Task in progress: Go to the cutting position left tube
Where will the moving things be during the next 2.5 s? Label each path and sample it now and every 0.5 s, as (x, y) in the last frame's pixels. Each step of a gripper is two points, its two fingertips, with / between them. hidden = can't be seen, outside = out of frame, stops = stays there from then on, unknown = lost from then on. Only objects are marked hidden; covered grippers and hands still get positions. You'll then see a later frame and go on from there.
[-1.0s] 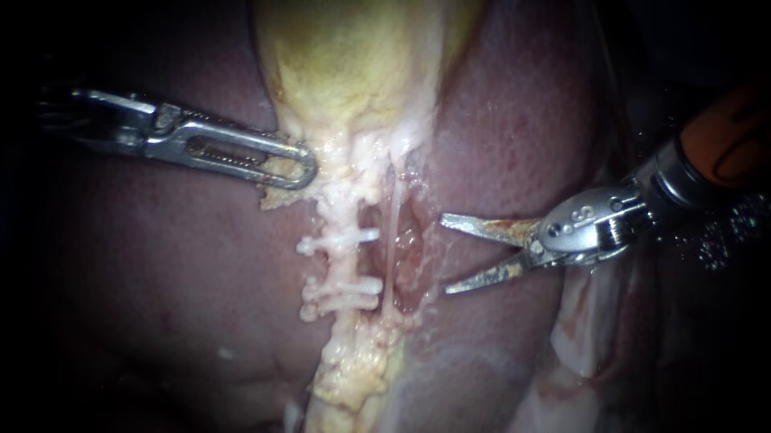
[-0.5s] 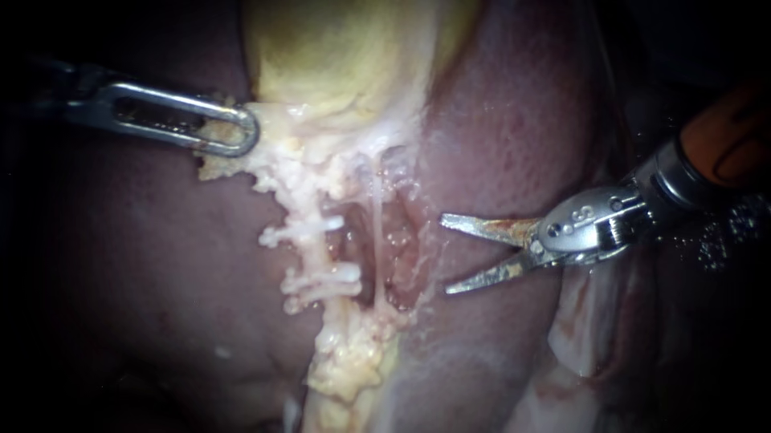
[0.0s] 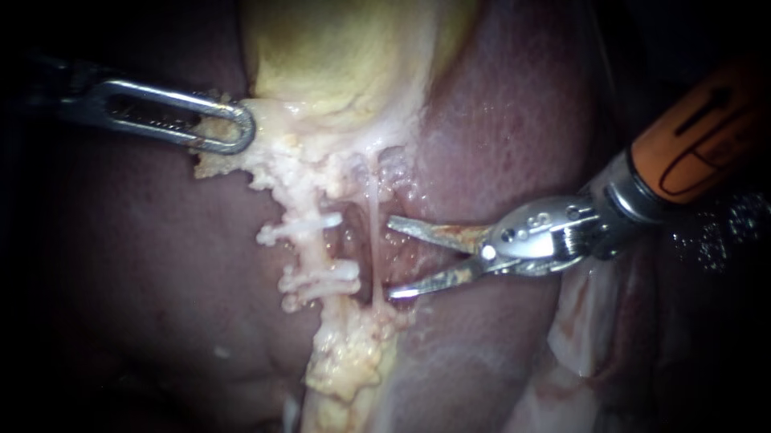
right gripper (scissors): (388, 221)/(389, 295) (374, 221)/(374, 287) (356, 224)/(355, 286) (319, 241)/(316, 303) (268, 247)/(272, 309) (228, 251)/(236, 314)

